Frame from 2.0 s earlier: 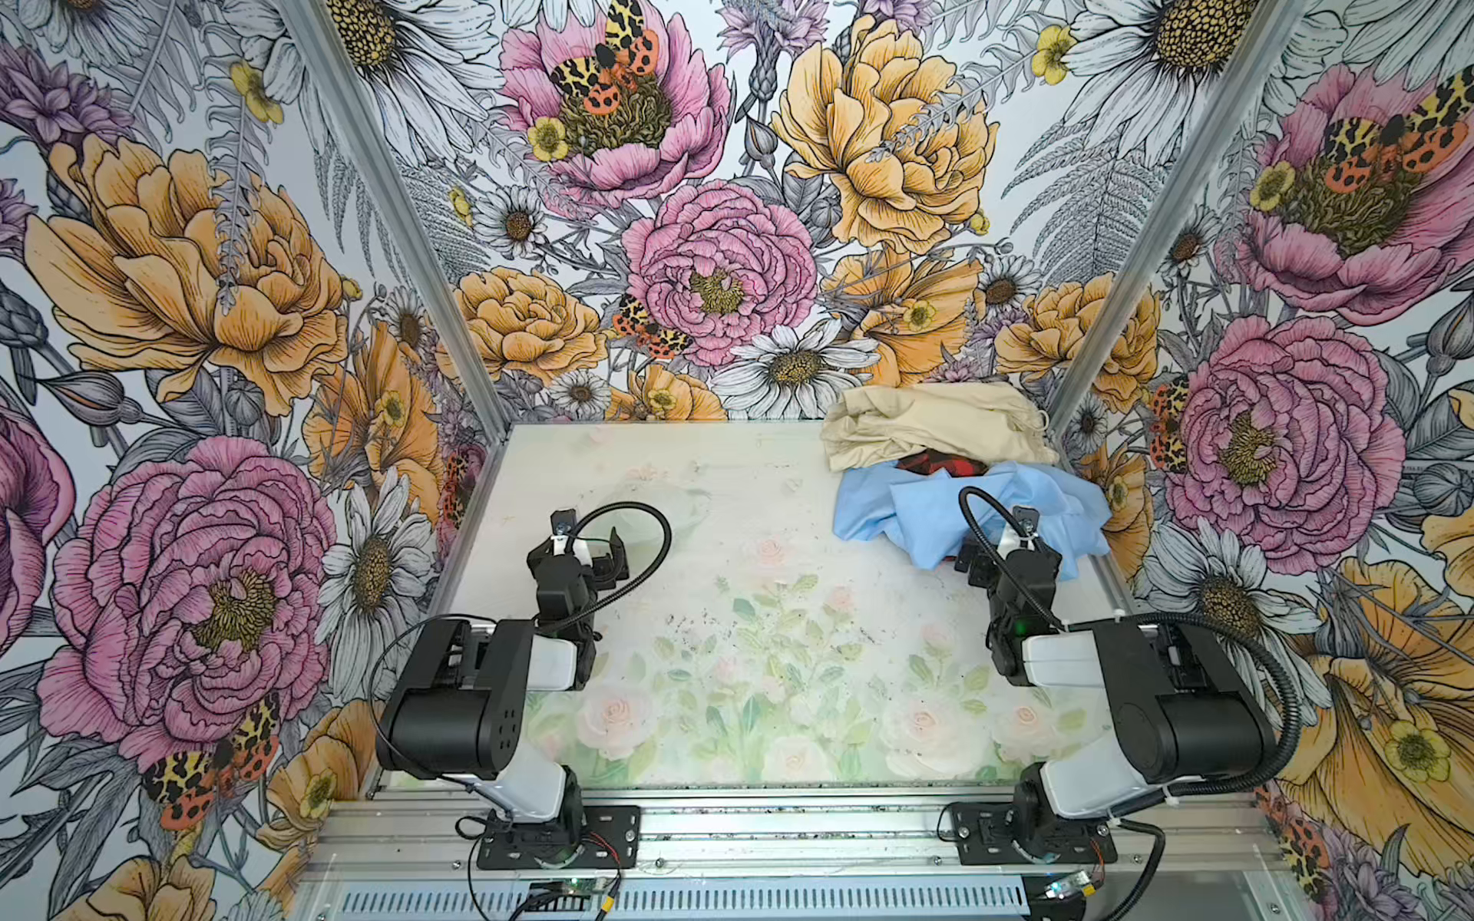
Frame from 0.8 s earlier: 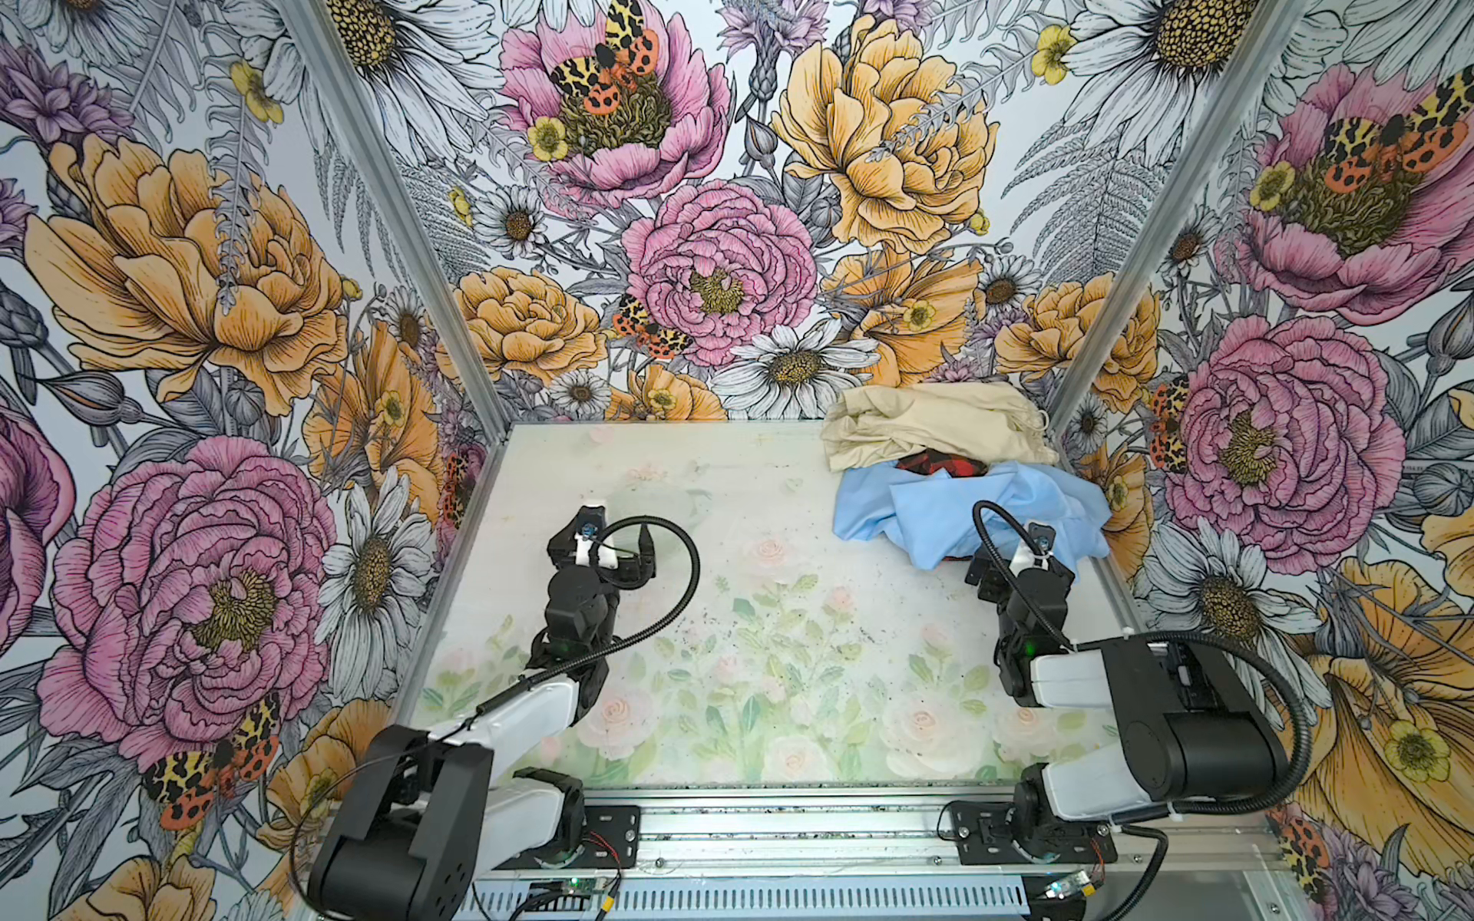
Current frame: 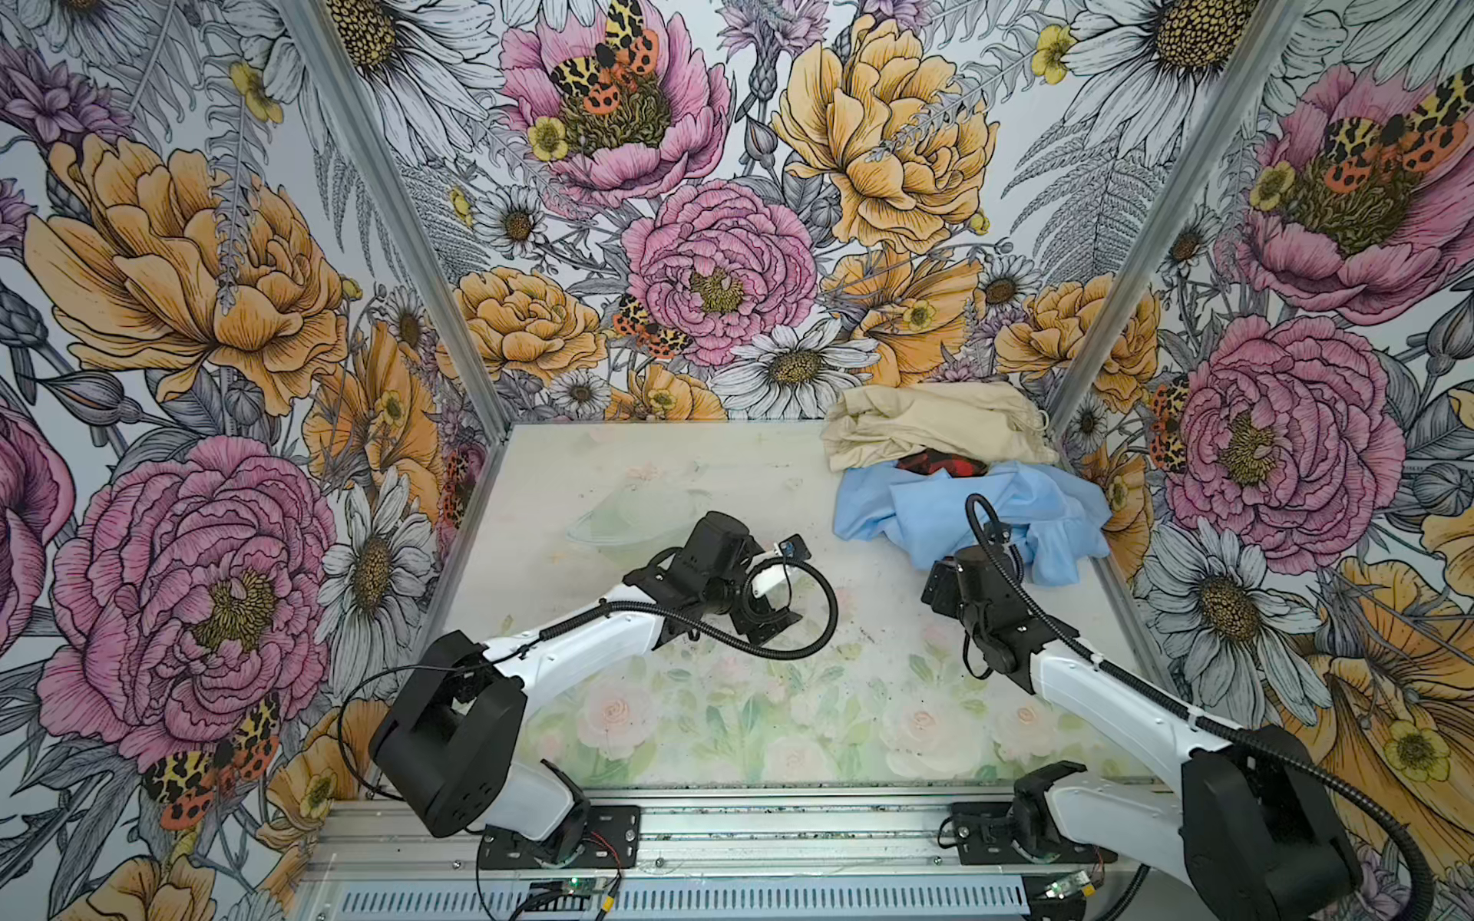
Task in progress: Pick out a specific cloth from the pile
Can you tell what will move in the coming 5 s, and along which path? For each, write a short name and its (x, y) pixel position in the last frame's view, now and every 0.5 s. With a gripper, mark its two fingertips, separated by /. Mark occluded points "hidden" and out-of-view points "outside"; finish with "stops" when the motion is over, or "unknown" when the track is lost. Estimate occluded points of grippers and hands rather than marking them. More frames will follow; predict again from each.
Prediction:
red and black plaid shirt: (949, 488) (949, 488) (949, 489) (949, 490) (948, 497) (943, 513) stops
left gripper: (778, 569)/(799, 617) (799, 548)/(822, 594) (803, 548)/(826, 593) (800, 546)/(823, 590) (799, 543)/(822, 587) (797, 542)/(820, 587) (798, 544)/(822, 590) (801, 547)/(824, 593) stops
right gripper: (928, 578)/(972, 564) (898, 559)/(941, 549) (904, 522)/(936, 516) (919, 501)/(937, 498) (935, 491)/(948, 488) (950, 484)/(962, 480) (945, 498)/(965, 491) (929, 524)/(961, 514) (925, 533)/(962, 522) (911, 541)/(957, 530) (906, 531)/(952, 522)

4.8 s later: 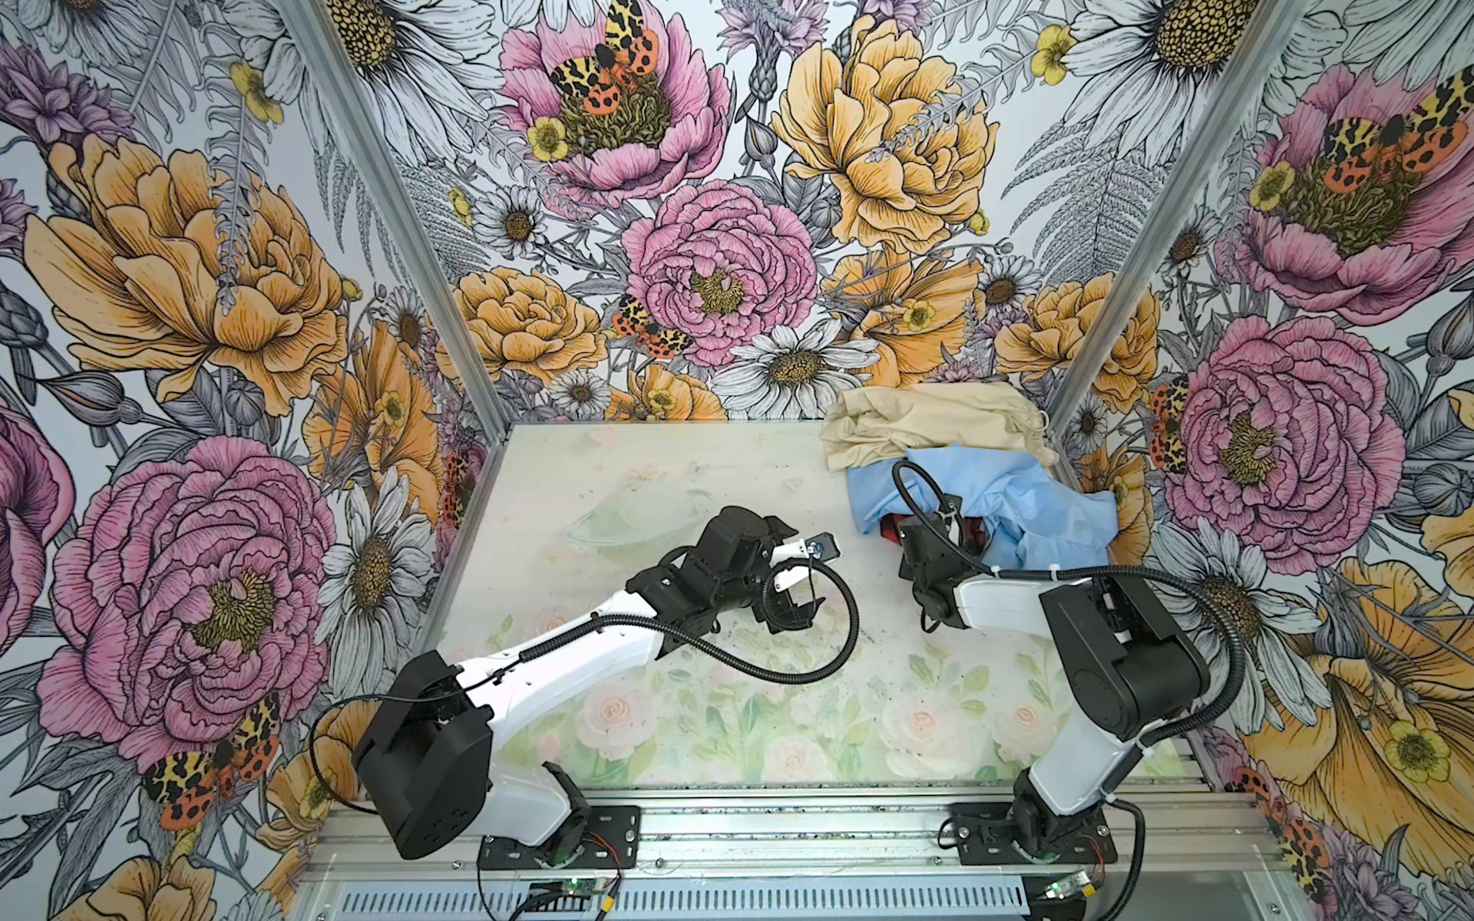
red and black plaid shirt: (937, 518) (937, 518) (937, 518) (931, 510) (923, 472) (871, 373) (691, 483) (712, 535) (710, 536) (704, 530) (621, 442)
left gripper: (804, 555)/(825, 601) (804, 560)/(825, 603) (767, 516)/(797, 574) (749, 495)/(783, 554) (731, 480)/(770, 534) (682, 450)/(730, 499) (620, 427)/(672, 470) (649, 466)/(683, 490) (688, 498)/(701, 529) (687, 496)/(693, 519) (607, 390)/(617, 397)
right gripper: (905, 536)/(954, 527) (907, 525)/(951, 516) (922, 523)/(942, 518) (937, 487)/(950, 482) (941, 408)/(952, 400) (862, 266)/(872, 254) (690, 385)/(696, 374) (749, 477)/(755, 460) (790, 551)/(800, 520) (797, 578)/(813, 544) (800, 564)/(805, 526)

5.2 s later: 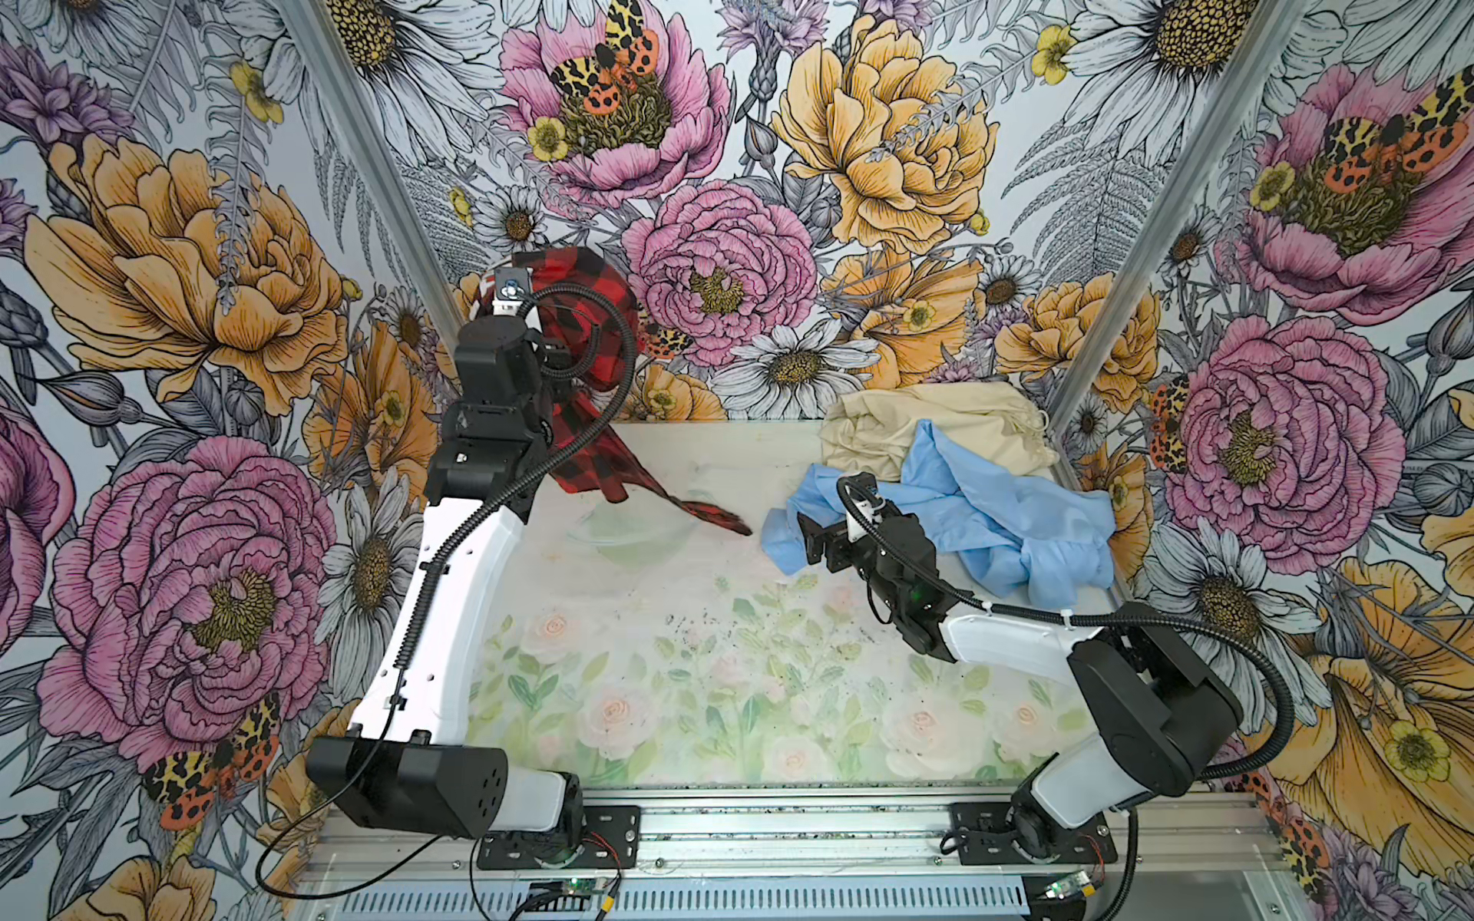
red and black plaid shirt: (569, 387) (551, 428) (622, 528) (619, 546) (615, 546) (615, 546) (615, 546) (617, 539) (620, 529) (621, 449) (580, 441)
left gripper: (560, 322)/(574, 329) (573, 368)/(587, 375) (591, 487)/(603, 494) (592, 511)/(613, 520) (592, 493)/(631, 504) (610, 532)/(643, 527) (599, 560)/(629, 566) (597, 546)/(610, 553) (603, 529)/(615, 536) (601, 453)/(613, 458) (595, 468)/(607, 473)
right gripper: (804, 557)/(799, 516) (810, 564)/(799, 518) (803, 583)/(780, 537) (800, 589)/(774, 543) stops

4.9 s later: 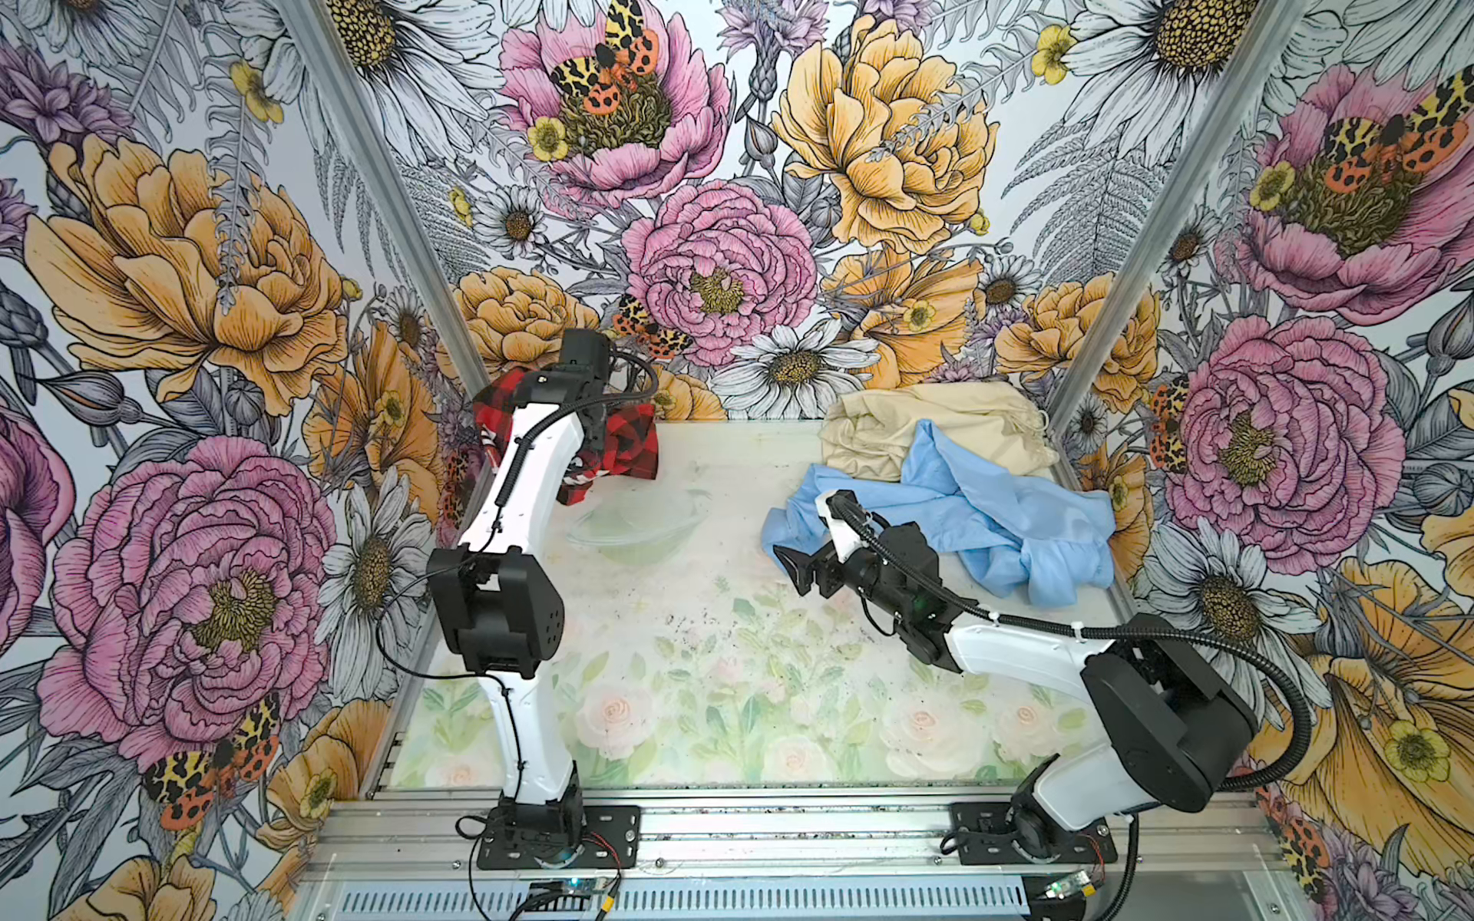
red and black plaid shirt: (569, 428) (626, 493) (649, 523) (649, 520) (636, 511) (631, 504) stops
left gripper: (580, 454)/(592, 458) (655, 525)/(667, 531) (641, 524)/(661, 525) (622, 507)/(636, 500) (610, 492)/(636, 486) (597, 474)/(640, 479) (591, 513)/(633, 519) (602, 517)/(644, 522) (604, 492)/(655, 495) (569, 513)/(629, 516) (539, 539)/(599, 525)
right gripper: (797, 594)/(771, 546) (797, 594)/(771, 546) (797, 594)/(771, 546) (797, 594)/(771, 546) (797, 594)/(771, 546) (797, 594)/(771, 546) (797, 594)/(771, 546) (797, 594)/(771, 546) (804, 585)/(784, 538) (845, 560)/(843, 509) (986, 576)/(1011, 530)

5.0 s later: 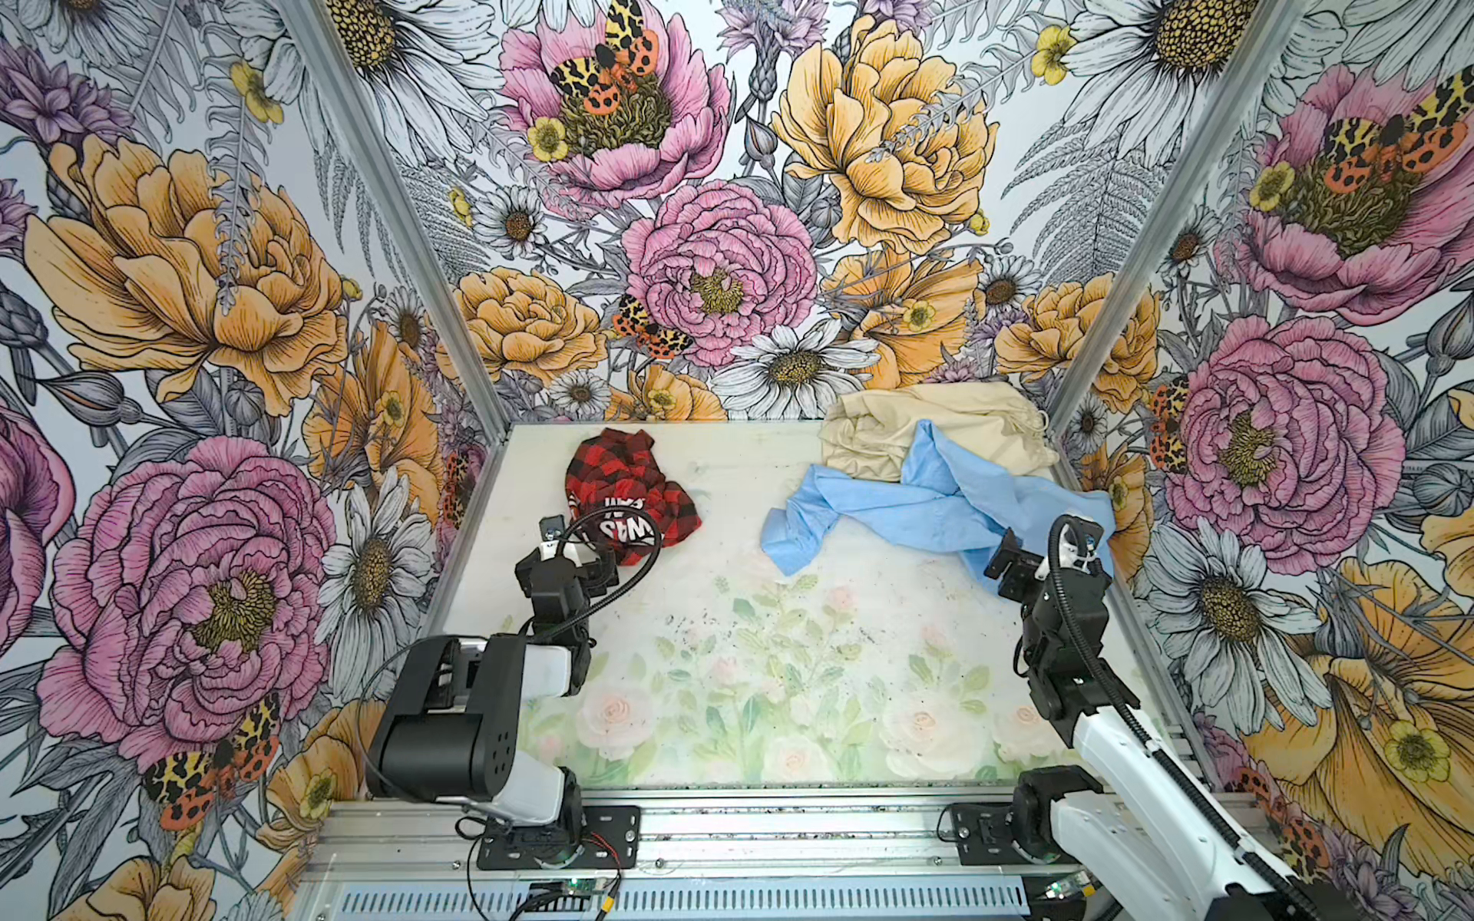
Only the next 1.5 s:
right gripper: (986, 576)/(1011, 530) (968, 584)/(1013, 555) (959, 557)/(1010, 539) (956, 546)/(1009, 532)

